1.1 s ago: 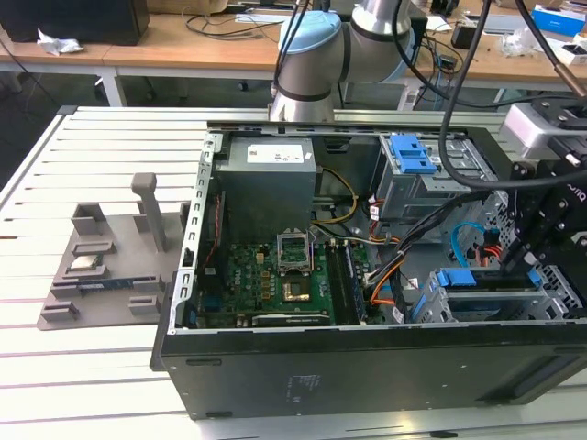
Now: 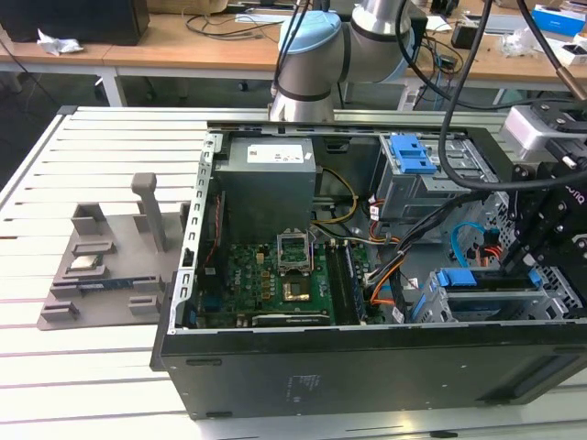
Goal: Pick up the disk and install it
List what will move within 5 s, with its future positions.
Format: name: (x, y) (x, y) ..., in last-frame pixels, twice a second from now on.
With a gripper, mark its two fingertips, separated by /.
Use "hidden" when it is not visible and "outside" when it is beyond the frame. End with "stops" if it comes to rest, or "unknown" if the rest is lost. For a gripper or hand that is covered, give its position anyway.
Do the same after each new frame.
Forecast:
gripper: (515, 261)/(518, 266) (513, 264)/(516, 269) (511, 262)/(518, 272) (522, 244)/(529, 254) (535, 233)/(535, 233) (537, 230)/(537, 231) (537, 230)/(537, 231) (537, 230)/(537, 230) (533, 225)/(541, 236) (526, 218)/(536, 232) (501, 218)/(511, 232)

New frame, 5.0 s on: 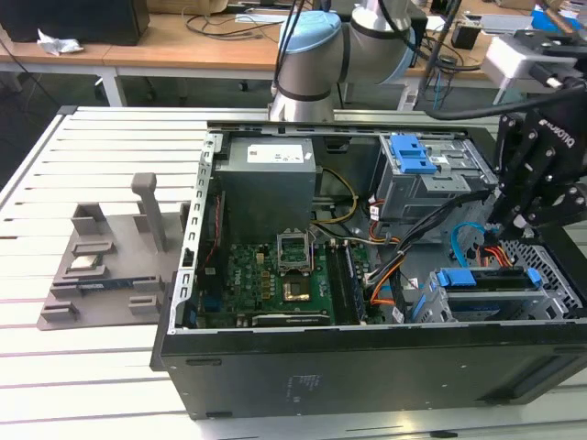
gripper: (501, 218)/(511, 232) (489, 226)/(498, 240) (489, 227)/(497, 240) (492, 232)/(494, 237) (495, 244)/(498, 248) (495, 251)/(498, 256) (493, 257)/(496, 262) (494, 259)/(497, 264) (493, 262)/(496, 266) (496, 250)/(502, 260) (505, 239)/(505, 239)

